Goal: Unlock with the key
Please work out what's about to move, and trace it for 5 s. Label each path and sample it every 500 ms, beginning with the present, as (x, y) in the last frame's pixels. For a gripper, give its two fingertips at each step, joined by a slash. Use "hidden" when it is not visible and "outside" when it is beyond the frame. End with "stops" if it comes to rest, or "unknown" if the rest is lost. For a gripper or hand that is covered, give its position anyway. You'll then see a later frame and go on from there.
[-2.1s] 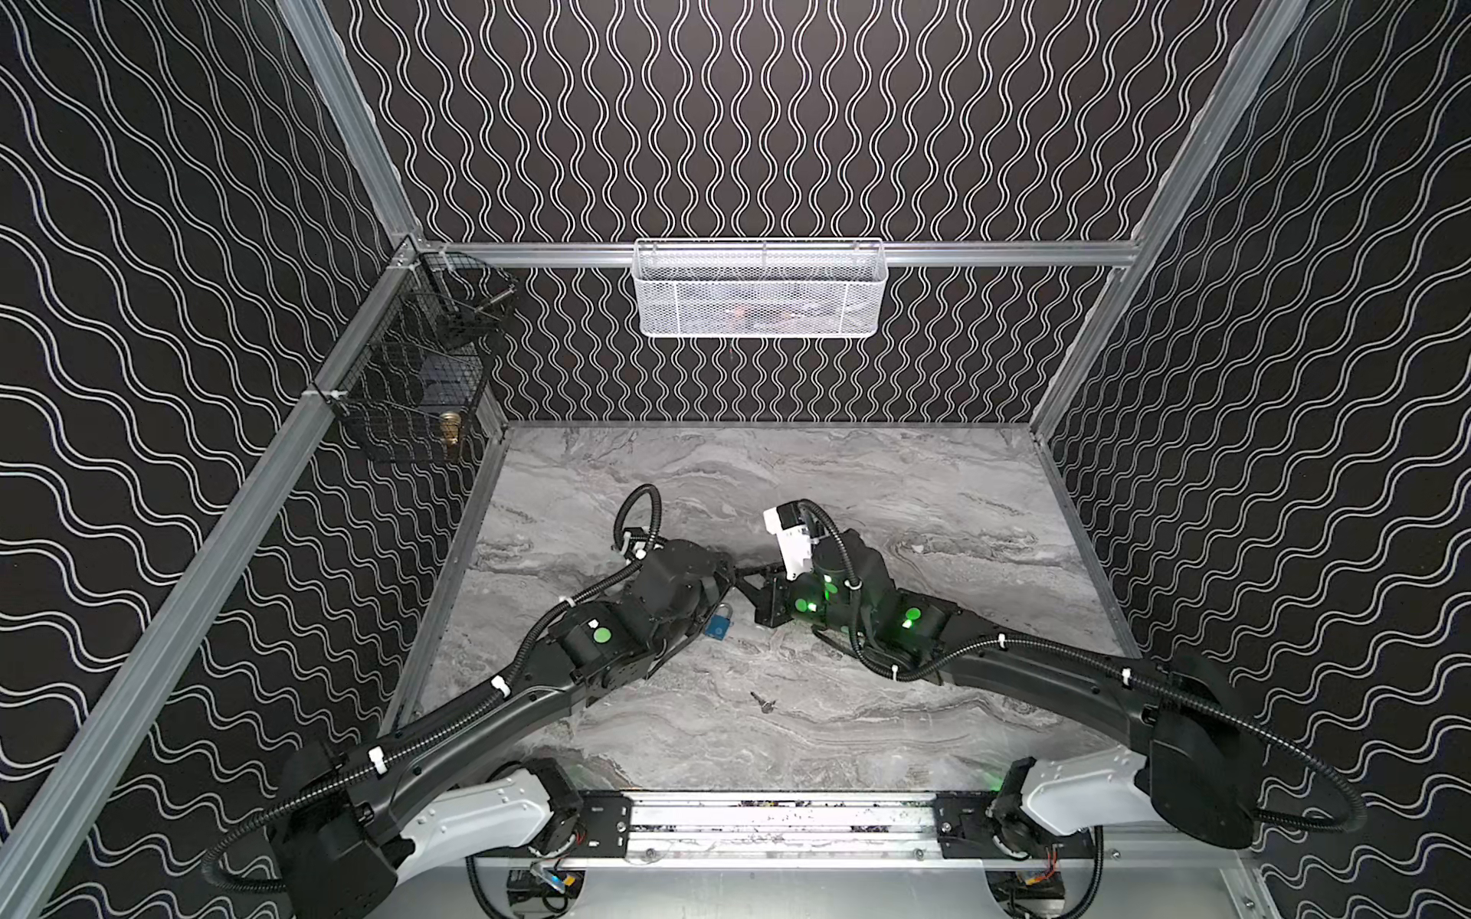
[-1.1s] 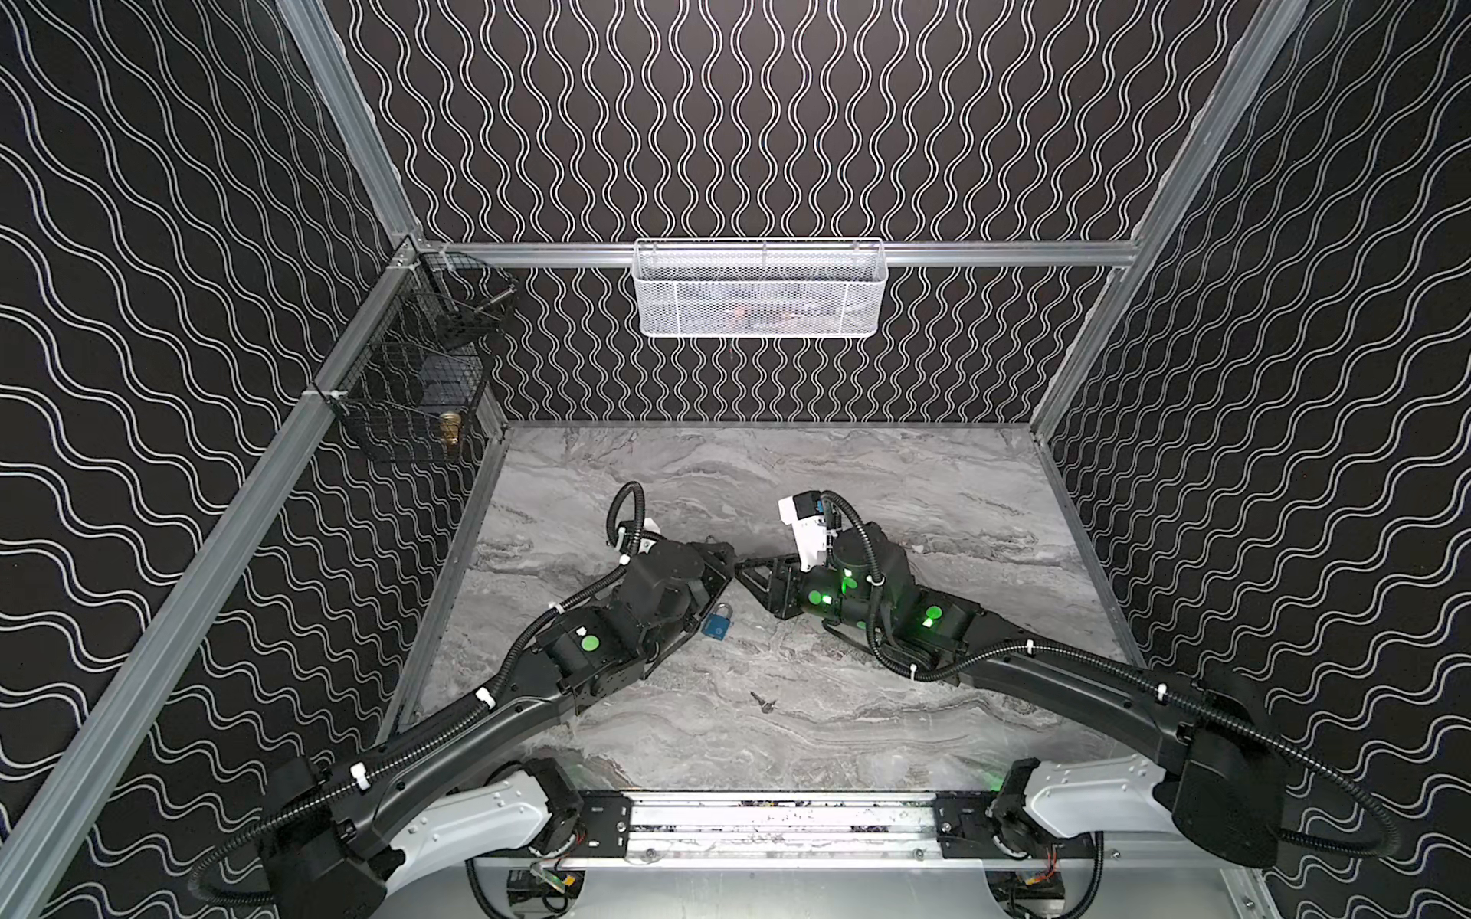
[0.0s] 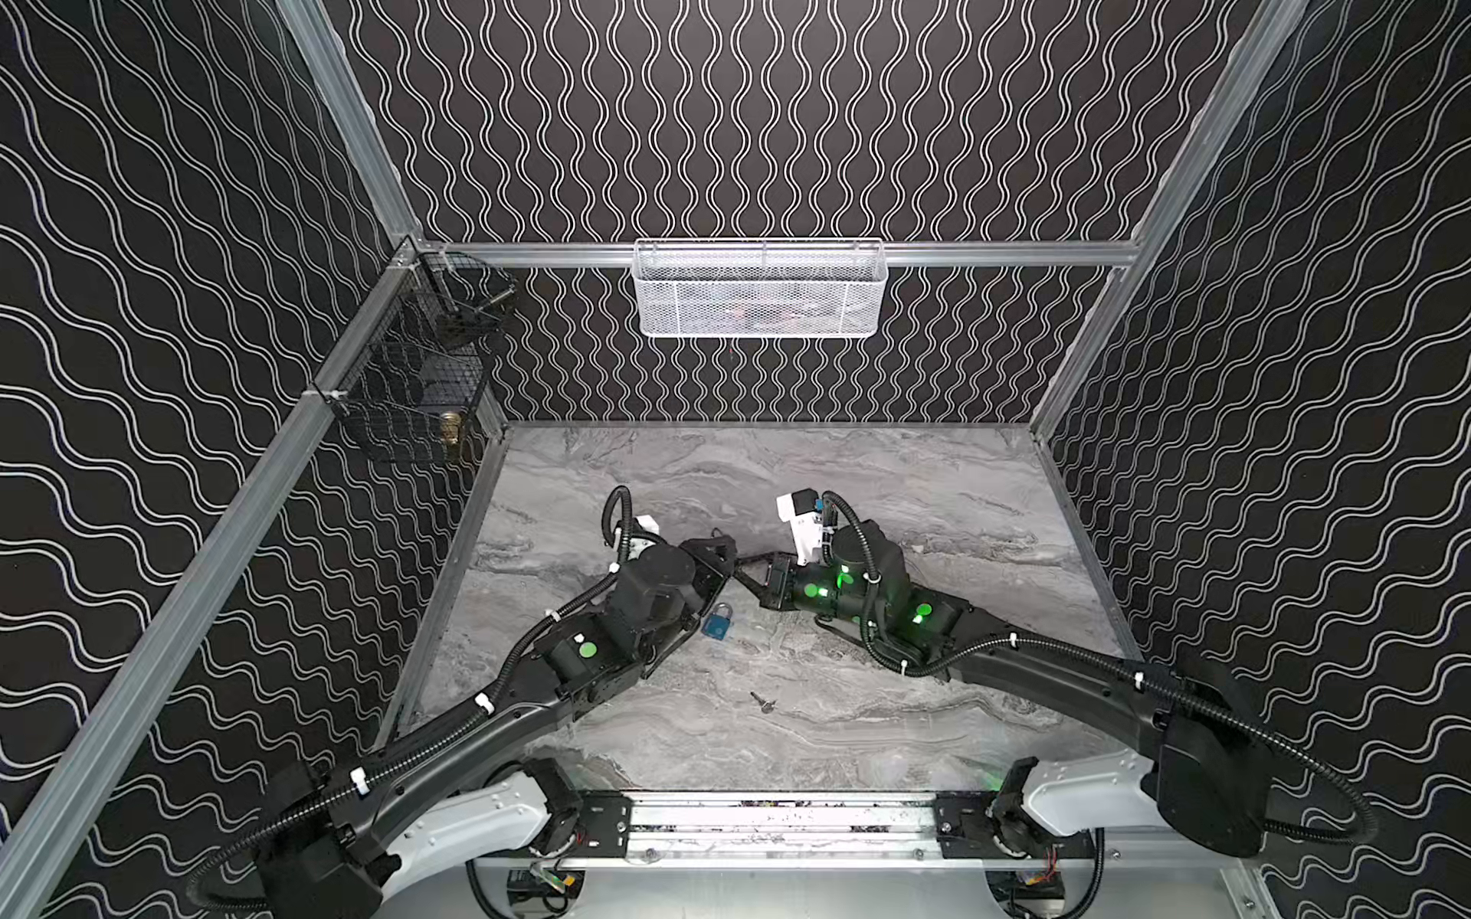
black padlock: (724, 547) (724, 537) (723, 531) (713, 550) (702, 579) (705, 581) (708, 584) (710, 584) (713, 586) (719, 590) (724, 593)
robot's left gripper: (725, 556)/(733, 541) (729, 548)/(736, 534) (730, 545)/(739, 531) (708, 549)/(725, 543) (697, 588)/(715, 596) stops
robot's right gripper: (729, 567)/(730, 567) (729, 558)/(730, 559) (729, 556)/(736, 560) (762, 565)/(783, 567) (769, 580)/(798, 578) (725, 577)/(760, 569) (711, 570)/(750, 559) (713, 565)/(755, 552) (723, 563)/(766, 549) (736, 578)/(778, 563) (738, 565)/(778, 552)

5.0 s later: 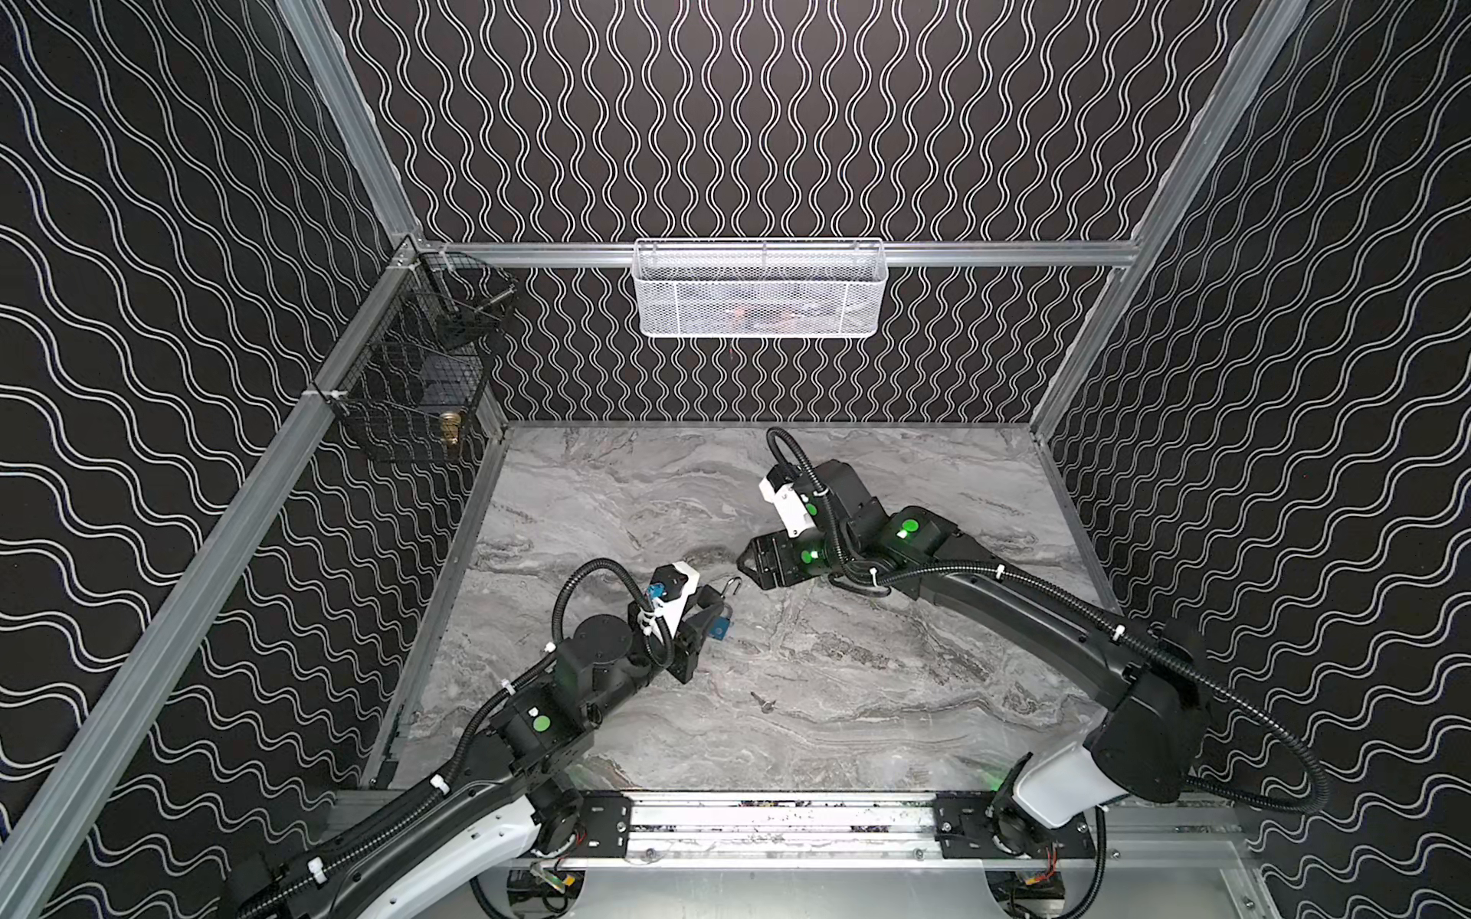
robot's left gripper: (705, 592)/(722, 605) (708, 588)/(725, 601) (691, 592)/(708, 602) (662, 644)/(680, 648) (649, 673)/(668, 675) (651, 678)/(670, 679) (647, 675)/(676, 675) (647, 668)/(689, 666) (645, 676)/(672, 672) (643, 678)/(665, 674) (646, 653)/(682, 646)
robot's right gripper: (738, 565)/(778, 552) (730, 579)/(765, 564) (749, 571)/(788, 557) (765, 608)/(804, 597) (754, 631)/(791, 622) stops

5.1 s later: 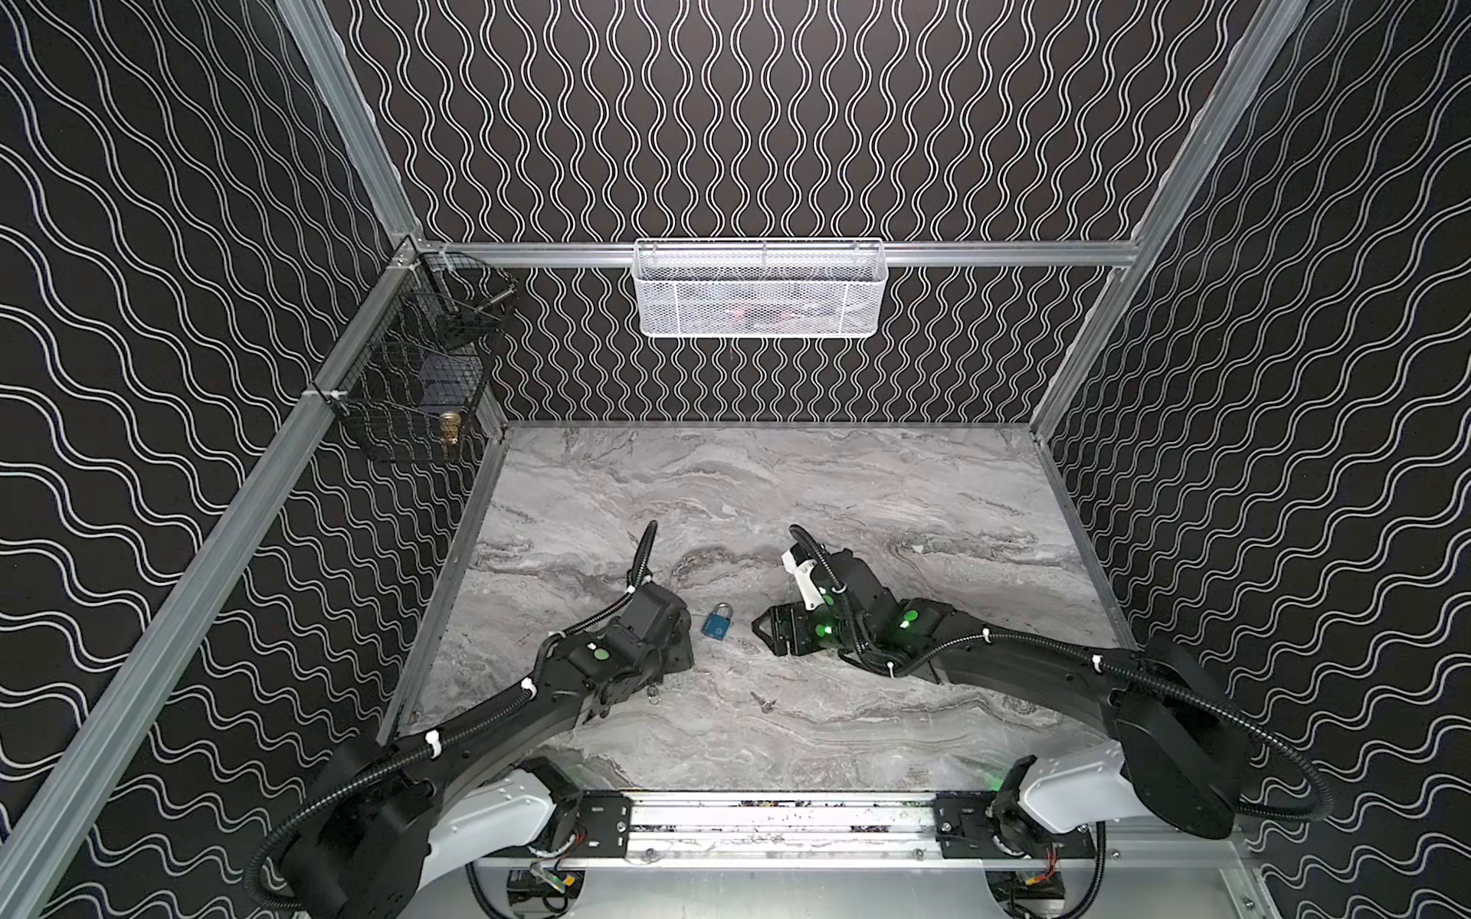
small metal key: (763, 701) (763, 701) hidden hidden hidden hidden (767, 700) (788, 665) (795, 638) (791, 620) (788, 608)
robot's left gripper: (652, 644)/(688, 637) (682, 632)/(716, 625) (665, 648)/(701, 640) (664, 652)/(699, 643) (664, 653)/(700, 644) (668, 651)/(703, 642) (680, 641)/(714, 631) (710, 624)/(742, 618) (746, 622)/(776, 625) (755, 621)/(782, 634) (775, 618)/(792, 628)
robot's right gripper: (754, 628)/(791, 619) (758, 675)/(796, 664) (763, 705)/(792, 703) (761, 706)/(781, 705) (768, 707)/(779, 706) (770, 703)/(771, 703) (779, 690)/(780, 690) (805, 648)/(806, 648) (800, 631)/(801, 631) (794, 607)/(795, 608) (795, 605)/(796, 606)

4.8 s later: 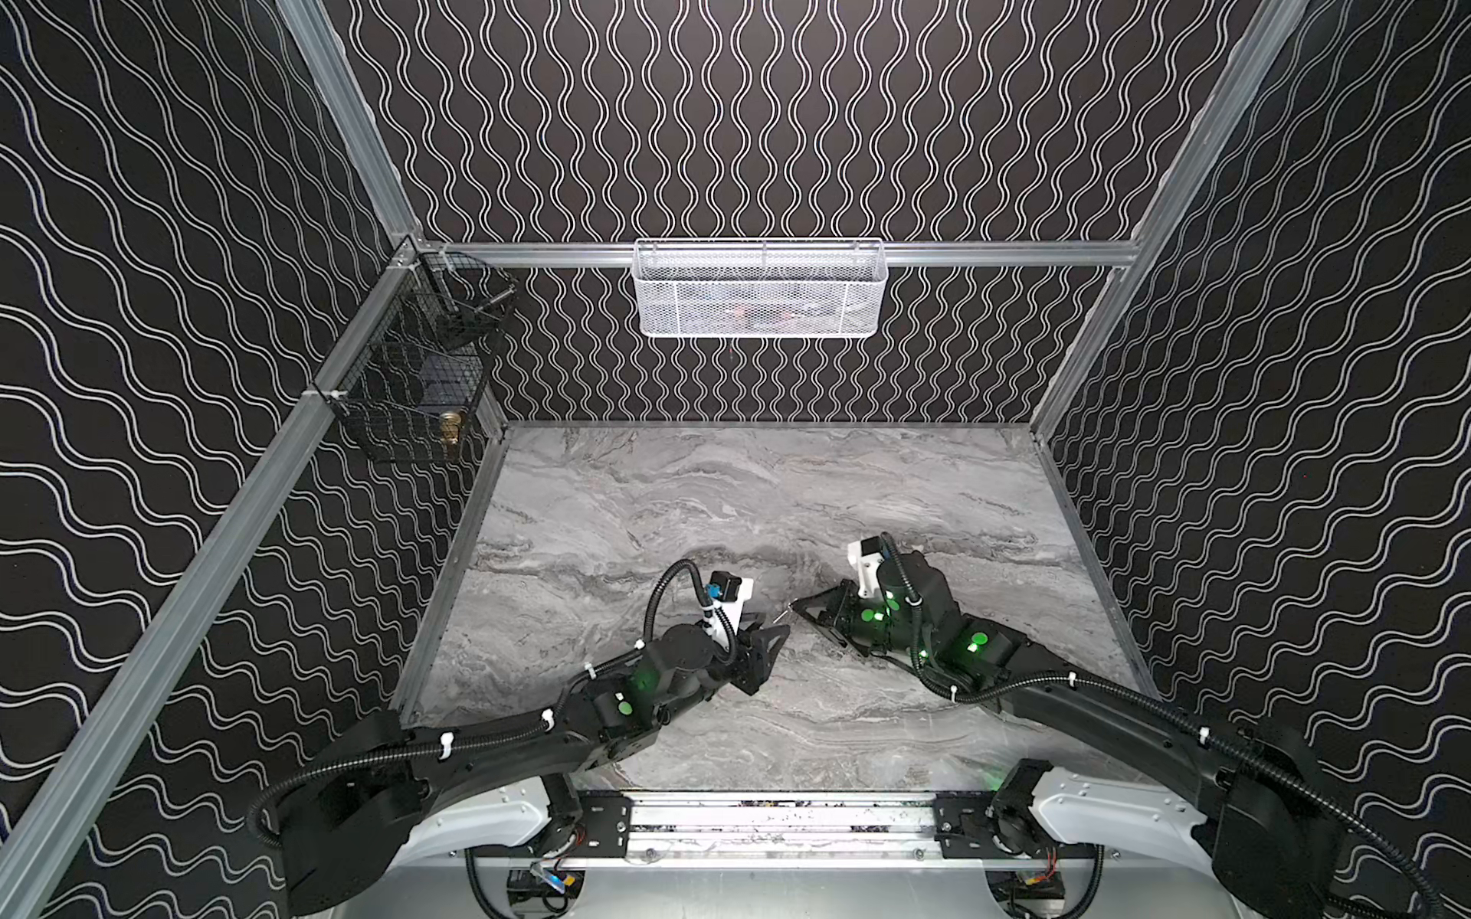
small metal key: (788, 609) (787, 606) (787, 604) (787, 597) (791, 586) (791, 578) (780, 585) (777, 590) (781, 586) (792, 576) (794, 563)
robot's left gripper: (766, 618)/(789, 630) (783, 621)/(792, 626) (777, 614)/(791, 622) (780, 618)/(790, 625) (791, 615)/(792, 617) (767, 602)/(769, 603) (784, 605)/(785, 606) (790, 603)/(791, 604) (792, 604)/(793, 605) (778, 586)/(794, 607) (762, 561)/(780, 565)
robot's right gripper: (795, 606)/(796, 606) (795, 605)/(796, 606) (795, 603)/(795, 604) (792, 599)/(793, 600) (791, 598)/(792, 599) (799, 569)/(814, 576) (788, 584)/(802, 574) (780, 592)/(784, 583) (786, 588)/(786, 585) (792, 578)/(792, 577) (795, 557)/(797, 556)

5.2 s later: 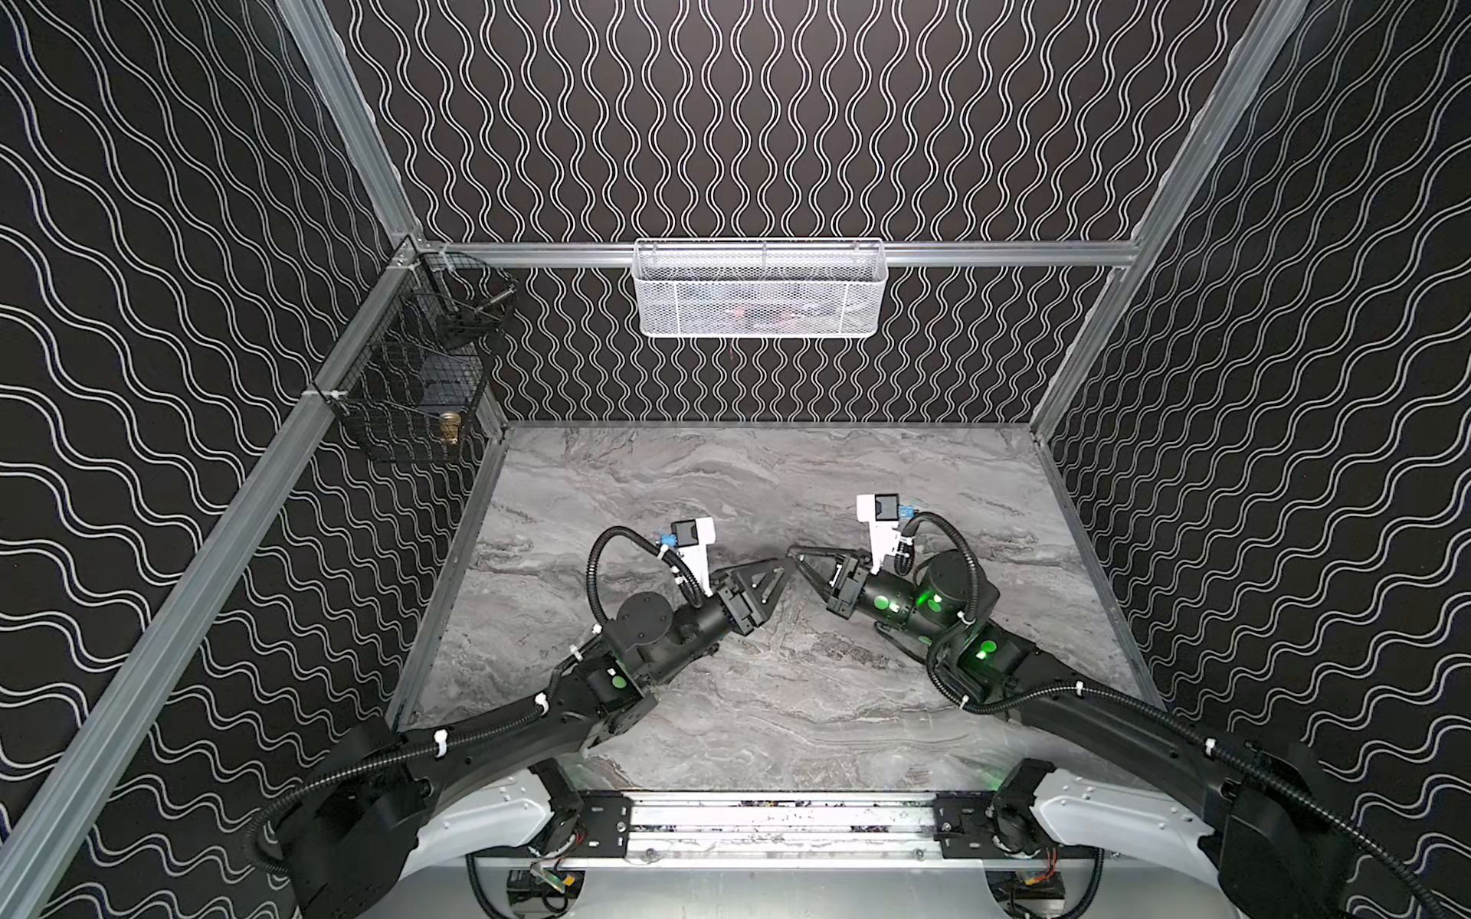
small metal key: (791, 556) (795, 551) (795, 548) (792, 550) (796, 558) (779, 593) (768, 600) (770, 599) (772, 598) (781, 586) (802, 606)
robot's left gripper: (777, 562)/(791, 562) (781, 551)/(788, 550) (788, 545)/(789, 545) (791, 546)/(792, 546) (764, 554)/(765, 554) (760, 578)/(760, 579) (767, 585)/(767, 586) (770, 583)/(771, 584) (772, 583)/(772, 584) (750, 559)/(764, 571) (708, 581)/(735, 583)
robot's right gripper: (789, 551)/(790, 551) (797, 547)/(798, 547) (798, 545)/(799, 544) (797, 546)/(805, 544) (800, 550)/(818, 545) (786, 592)/(798, 580) (774, 606)/(779, 596) (775, 601)/(776, 597) (778, 603)/(778, 602) (790, 594)/(790, 593) (810, 610)/(811, 610)

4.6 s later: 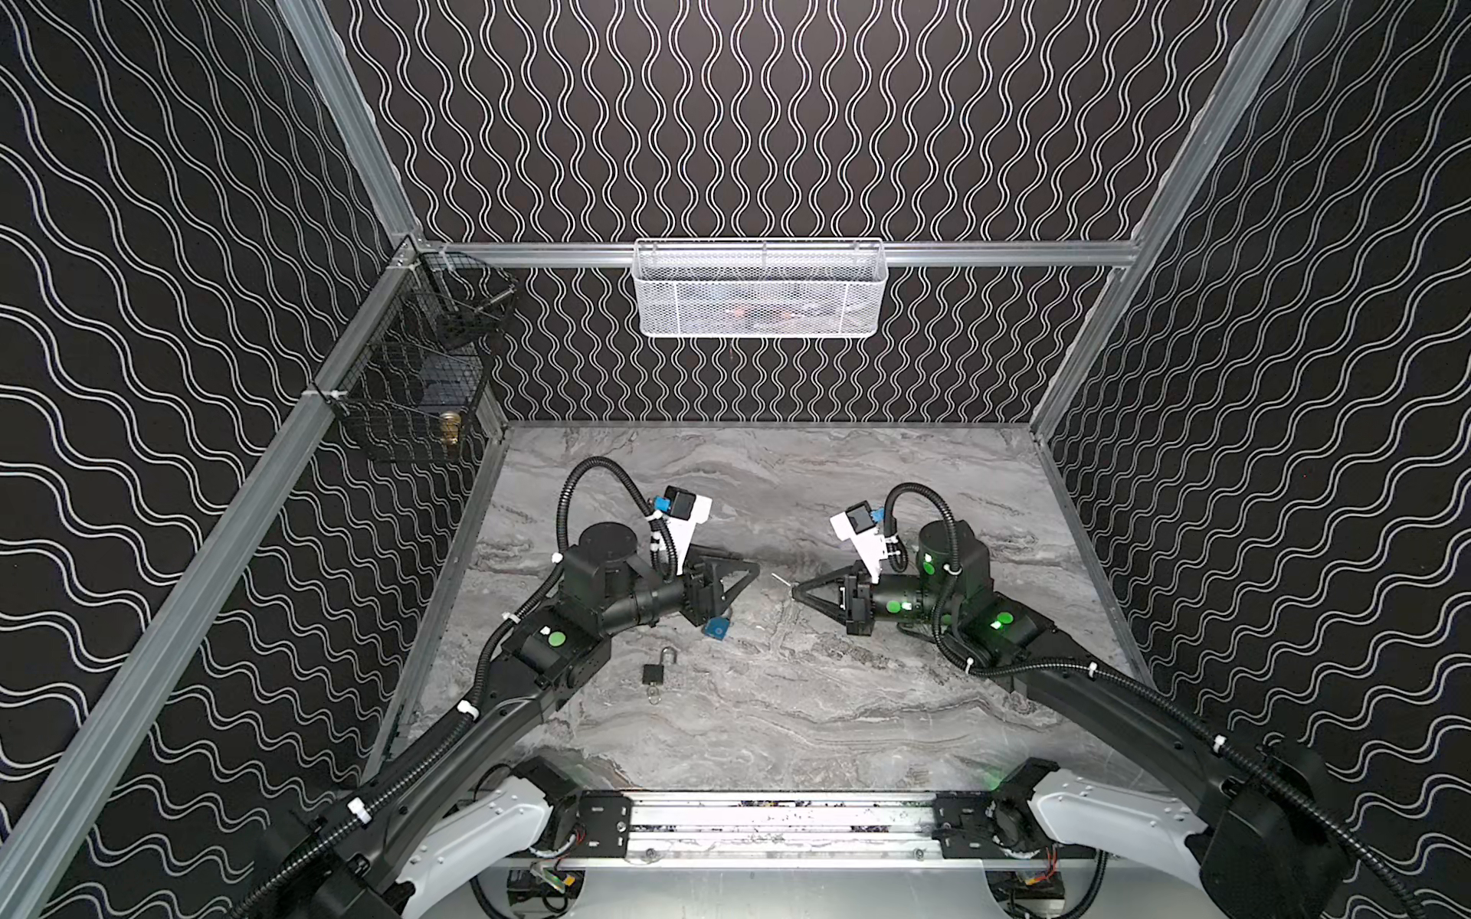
small metal key: (784, 584) (807, 611) stops
robot's left gripper: (741, 558)/(758, 569) (704, 586)/(732, 587) (693, 606)/(724, 605) (704, 616)/(737, 617) (707, 624)/(741, 626) (708, 627)/(737, 627) (706, 635)/(734, 635) (708, 633)/(735, 632) (710, 631)/(733, 630) (714, 625)/(737, 622) (726, 602)/(748, 593)
robot's right gripper: (793, 592)/(794, 591) (812, 616)/(813, 616) stops

